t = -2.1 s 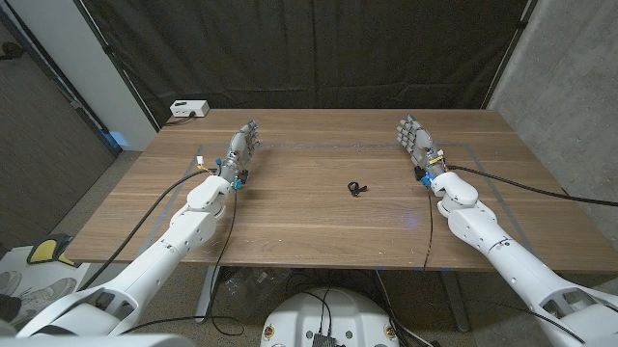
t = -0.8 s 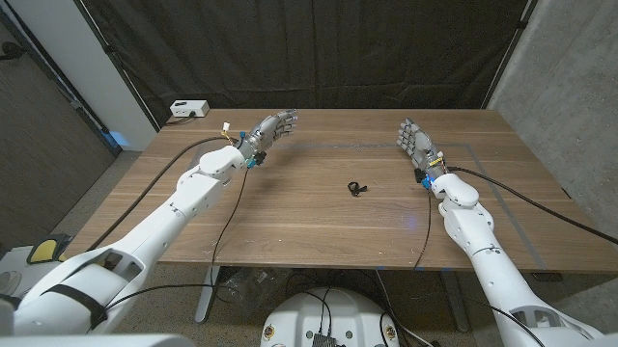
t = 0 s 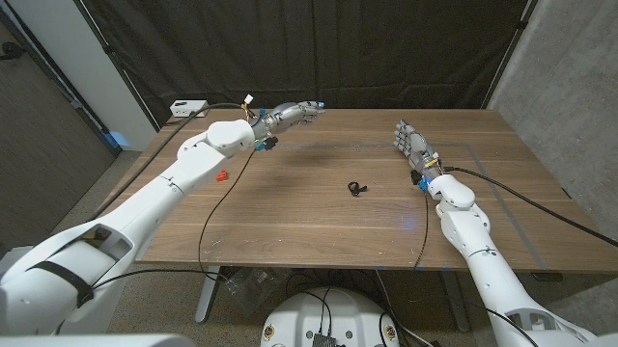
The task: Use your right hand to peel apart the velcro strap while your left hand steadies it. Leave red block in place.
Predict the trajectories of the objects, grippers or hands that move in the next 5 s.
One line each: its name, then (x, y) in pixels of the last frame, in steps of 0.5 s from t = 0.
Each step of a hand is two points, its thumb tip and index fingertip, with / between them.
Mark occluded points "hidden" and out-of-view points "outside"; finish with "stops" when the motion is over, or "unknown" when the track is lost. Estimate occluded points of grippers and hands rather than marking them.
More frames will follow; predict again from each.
left hand: (315, 112)/(323, 104) (332, 123)/(333, 107) (345, 136)/(346, 119) (349, 147)/(351, 131) (351, 157)/(353, 143) (351, 163)/(354, 148) (351, 169)/(354, 154) (353, 176)/(355, 162) (354, 181)/(356, 170) (354, 186)/(360, 173) (355, 189)/(361, 178)

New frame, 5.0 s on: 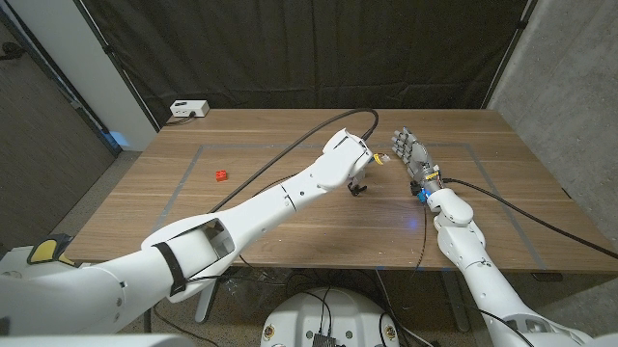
black velcro strap: (357, 189) (357, 189) hidden hidden hidden hidden hidden hidden hidden hidden (353, 162)
left hand: (355, 189)/(361, 178) (355, 190)/(361, 181) (356, 190)/(361, 182) (356, 190)/(360, 183) (356, 190)/(360, 184) (357, 188)/(361, 182) (358, 185)/(361, 180) (359, 183)/(362, 178) (358, 176)/(358, 171) (356, 169)/(354, 164) (354, 162)/(351, 157)
right hand: (399, 135)/(404, 128) (399, 135)/(405, 128) (398, 135)/(405, 129) (398, 136)/(405, 129) (398, 136)/(405, 129) (398, 136)/(404, 129) (398, 135)/(404, 128) (398, 135)/(404, 127) (388, 131)/(393, 123) (379, 127)/(382, 118) (369, 122)/(371, 114)

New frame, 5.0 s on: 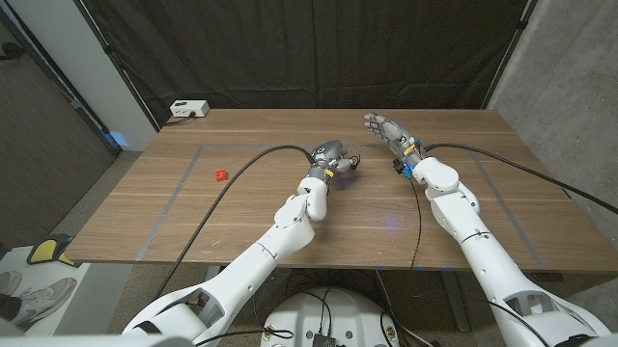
black velcro strap: (353, 162) (345, 157) (342, 146) (339, 136) (333, 131) (327, 127) (327, 128) (326, 130) (326, 132) (325, 129) (324, 126)
left hand: (354, 162)/(351, 157) (346, 157)/(343, 152) (343, 146)/(338, 142) (341, 135)/(335, 132) (335, 131)/(329, 128) (328, 127)/(323, 125) (328, 128)/(323, 124) (328, 131)/(323, 125) (329, 134)/(323, 127) (328, 132)/(322, 126) (327, 129)/(321, 125)
right hand: (369, 122)/(371, 114) (358, 117)/(355, 108) (351, 116)/(345, 106) (344, 116)/(337, 109) (337, 117)/(335, 111) (330, 119)/(337, 113) (326, 119)/(334, 112) (323, 122)/(332, 114) (321, 125)/(331, 116) (322, 127)/(332, 119) (325, 127)/(332, 121)

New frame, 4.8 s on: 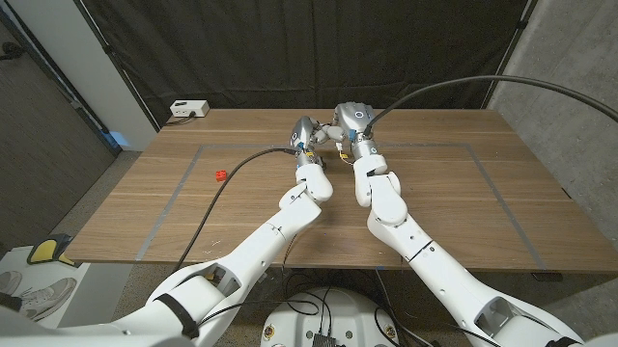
black velcro strap: (324, 127) (323, 125) (323, 123) (326, 121) (329, 120) (334, 120) (339, 120) (343, 120) (351, 118) stops
left hand: (327, 130)/(322, 125) (325, 127)/(320, 123) (325, 126)/(320, 122) (326, 125)/(320, 120) (327, 124)/(321, 120) (327, 123)/(321, 121) (327, 121)/(322, 121) (331, 114)/(314, 109) (334, 108)/(307, 97) (330, 108)/(307, 95) (323, 110)/(301, 95)
right hand: (324, 128)/(333, 121) (326, 126)/(331, 120) (326, 125)/(329, 119) (329, 121)/(330, 115) (336, 118)/(336, 112) (347, 117)/(347, 110) (357, 115)/(357, 107) (361, 115)/(362, 108) stops

